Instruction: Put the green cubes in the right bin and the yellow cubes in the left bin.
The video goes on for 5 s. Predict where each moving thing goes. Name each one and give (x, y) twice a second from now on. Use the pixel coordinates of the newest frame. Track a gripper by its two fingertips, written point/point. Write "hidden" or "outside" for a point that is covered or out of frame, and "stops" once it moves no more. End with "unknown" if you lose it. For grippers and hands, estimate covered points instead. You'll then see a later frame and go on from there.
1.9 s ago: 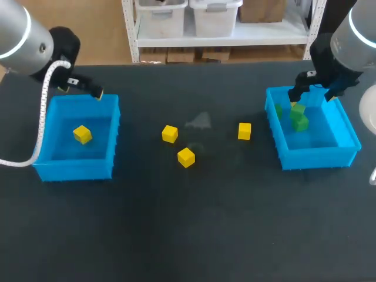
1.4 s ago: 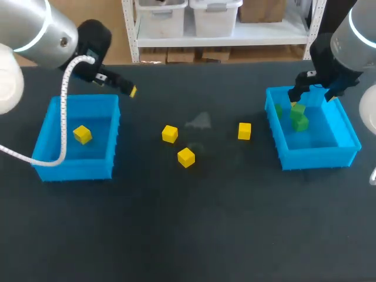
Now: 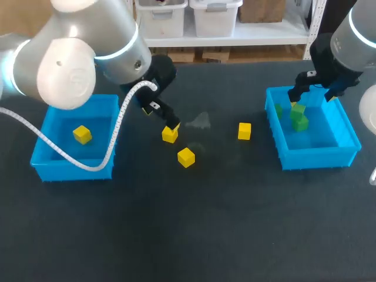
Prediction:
yellow cube: (170, 134) (170, 134) (170, 134) (168, 132) (157, 119) (142, 105) (107, 95) (86, 109) (99, 126) (107, 125) (107, 125)
robot's left gripper: (150, 112)/(173, 129) (154, 122)/(177, 137) (160, 124)/(182, 139) (163, 132)/(173, 139) (158, 127)/(166, 131) (139, 101)/(148, 104) (99, 93)/(110, 96) (75, 105)/(86, 107) (68, 106)/(99, 113) (95, 104)/(124, 114) (127, 110)/(151, 125)

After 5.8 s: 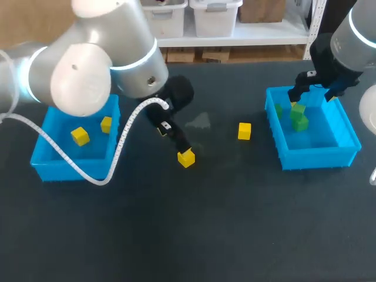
yellow cube: (186, 157) (186, 157) (186, 157) (183, 150) (173, 136) (140, 112) (114, 114) (88, 116) (92, 116) (95, 116) (96, 116)
robot's left gripper: (165, 134)/(184, 153) (171, 145)/(188, 165) (172, 148)/(190, 168) (180, 150)/(192, 163) (173, 133)/(181, 138) (133, 101)/(143, 104) (94, 94)/(105, 96) (75, 99)/(92, 102) (83, 94)/(115, 101) (118, 93)/(146, 105) (155, 93)/(178, 111)

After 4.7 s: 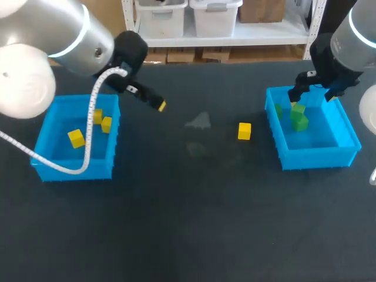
yellow cube: (244, 131) (244, 131) (244, 131) (244, 131) (244, 131) (244, 131) (244, 131) (244, 131) (243, 130) (237, 123) (216, 107)
robot's left gripper: (133, 93)/(159, 107) (168, 93)/(190, 112) (199, 96)/(217, 117) (222, 108)/(235, 132) (235, 115)/(245, 139) (238, 115)/(247, 139) (237, 118)/(246, 141) (238, 119)/(247, 142) (240, 122)/(247, 140) (237, 124)/(240, 132) (222, 103)/(227, 110)

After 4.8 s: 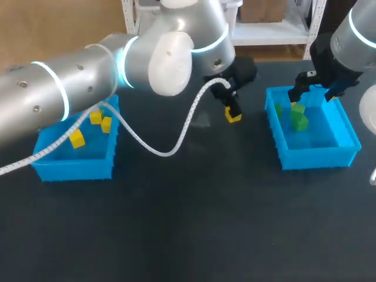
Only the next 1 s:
yellow cube: (233, 114) (192, 98) (150, 81)
robot's left gripper: (231, 111)/(235, 119) (201, 92)/(207, 99) (147, 78)/(156, 83)

